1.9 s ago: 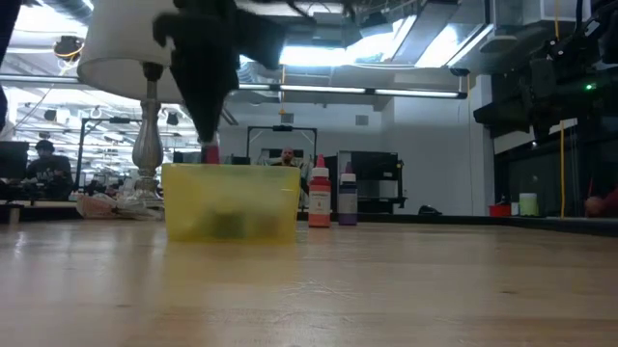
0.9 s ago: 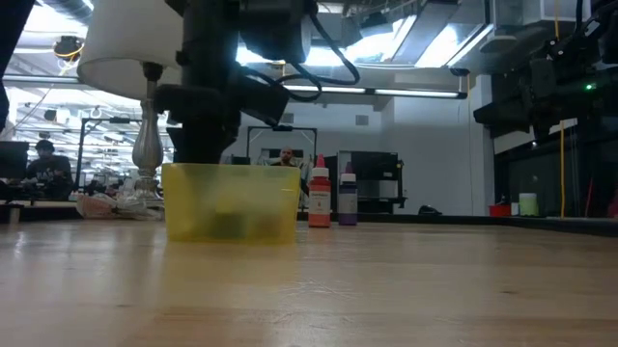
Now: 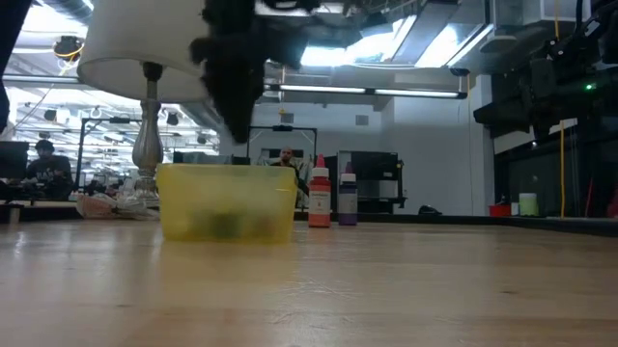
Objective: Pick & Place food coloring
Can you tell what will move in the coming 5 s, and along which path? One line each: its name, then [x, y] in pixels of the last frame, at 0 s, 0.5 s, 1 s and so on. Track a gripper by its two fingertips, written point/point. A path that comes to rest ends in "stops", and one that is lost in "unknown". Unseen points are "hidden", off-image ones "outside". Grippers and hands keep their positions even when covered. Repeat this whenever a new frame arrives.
purple food coloring bottle: [348, 196] [348, 196] [348, 196] [347, 196] [344, 197] [341, 196] [338, 196] [336, 194] [337, 188] [328, 135] [305, 74]
robot's left gripper: [244, 142]/[238, 143] [315, 87]/[328, 80] [341, 130]/[360, 128] [335, 171]/[354, 171] [341, 180]/[360, 180] [344, 179]/[362, 178] [332, 178]/[347, 182] [333, 178]/[345, 181] [337, 178]/[342, 179] [334, 119]/[339, 118] [306, 42]/[308, 36]

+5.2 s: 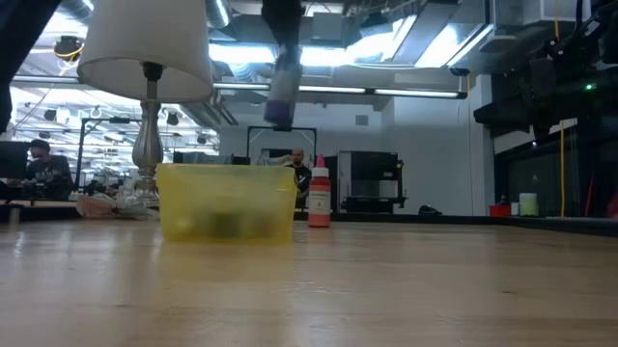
purple food coloring bottle: [285, 87] [275, 131] [279, 161] [276, 182] stops
robot's left gripper: [291, 59]/[292, 53] [283, 104]/[284, 101] [286, 133]/[287, 130] [280, 155]/[281, 153] [278, 135]/[280, 130] [269, 91]/[282, 87] [281, 129]/[306, 127] [310, 154]/[338, 152] [309, 179]/[337, 180] [310, 181]/[334, 182] [321, 173]/[337, 172]

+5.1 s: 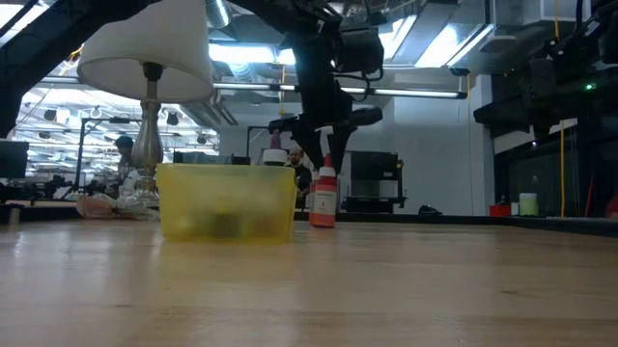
red food coloring bottle: [325, 194] [326, 194] [326, 194] [310, 159] [292, 112] [267, 113] [240, 149] [237, 173] [238, 182] stops
robot's left gripper: [323, 172]/[337, 172] [322, 174]/[338, 173] [324, 174]/[335, 174] [311, 146]/[321, 144] [288, 85]/[296, 82] [262, 88]/[268, 85] [241, 124]/[245, 122] [236, 147]/[240, 145] [239, 152]/[242, 149] [254, 129]/[260, 124] [298, 95]/[315, 87]

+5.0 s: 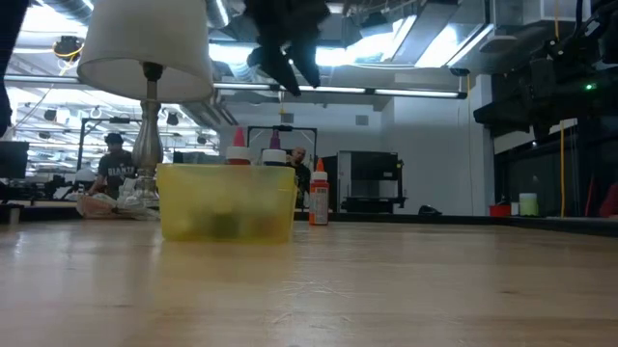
orange food coloring bottle: [319, 195] [319, 195] [319, 195] [319, 195] [319, 194] [319, 187] [301, 165] [282, 143] [274, 153] [272, 176] [272, 179]
robot's left gripper: [298, 95]/[315, 87] [315, 144]/[341, 142] [304, 172]/[331, 174] [310, 179]/[335, 180] [314, 180]/[329, 181] [319, 164]/[332, 164] [303, 108]/[313, 107] [279, 108]/[286, 106] [274, 138]/[281, 136] [276, 153]/[283, 151] [278, 153]/[285, 152]

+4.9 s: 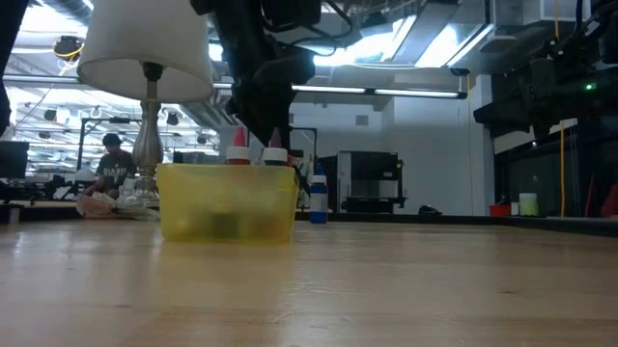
blue food coloring bottle: [319, 196] [319, 196] [319, 196] [319, 196] [319, 196] [319, 196] [319, 196] [319, 196] [319, 196] [315, 166] [294, 126]
robot's left gripper: [278, 153]/[285, 152] [278, 165]/[285, 164] [278, 165]/[287, 163] [285, 131]/[299, 127] [293, 125]/[310, 119] [311, 145]/[328, 143] [309, 176]/[327, 176] [312, 181]/[330, 181] [316, 182]/[329, 182] [316, 159]/[326, 159] [300, 105]/[308, 104]

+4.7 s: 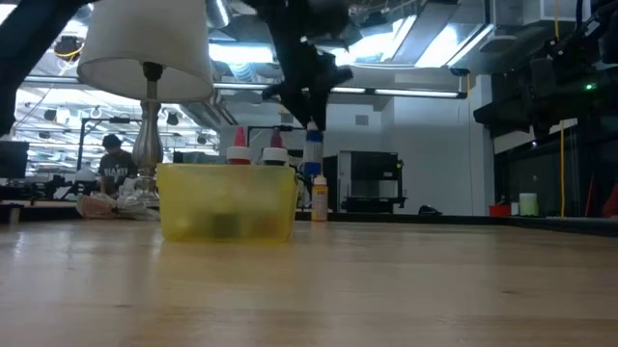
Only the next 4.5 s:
blue food coloring bottle: [313, 146] [281, 114] [269, 139] [256, 165] [249, 180] stops
robot's left gripper: [313, 131]/[322, 131] [284, 98]/[291, 97] [255, 120]/[261, 119] [255, 159]/[261, 158] [255, 162]/[262, 162] [272, 122]/[283, 118] [302, 110]/[321, 108] [312, 145]/[335, 147] [309, 170]/[332, 171] [313, 185]/[335, 186]

